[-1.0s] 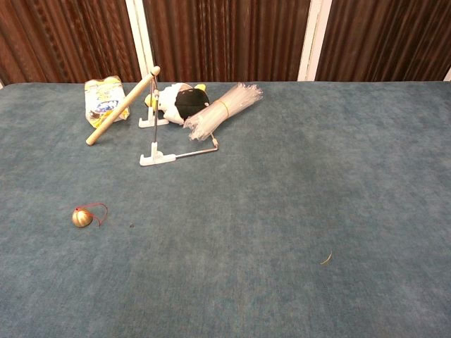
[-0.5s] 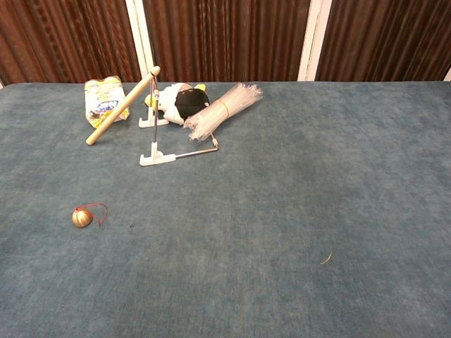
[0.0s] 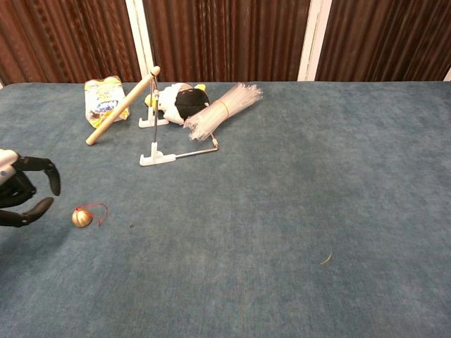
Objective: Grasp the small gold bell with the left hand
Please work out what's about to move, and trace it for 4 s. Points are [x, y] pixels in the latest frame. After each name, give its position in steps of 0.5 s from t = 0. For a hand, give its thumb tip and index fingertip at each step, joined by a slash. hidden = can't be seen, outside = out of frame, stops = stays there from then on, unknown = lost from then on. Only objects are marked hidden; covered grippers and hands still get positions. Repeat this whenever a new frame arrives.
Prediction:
small gold bell with red string: [82, 218] [82, 218] [82, 218] [82, 218] [82, 212] [76, 193] [83, 196] [82, 203] [82, 213]
left robot hand: [51, 200]/[57, 194] [74, 208]/[80, 201] [76, 212]/[80, 206] [77, 212]/[80, 208] [78, 205]/[80, 201] [71, 188]/[73, 184] [77, 189]/[79, 185] [77, 197]/[79, 193] [75, 205]/[87, 194]

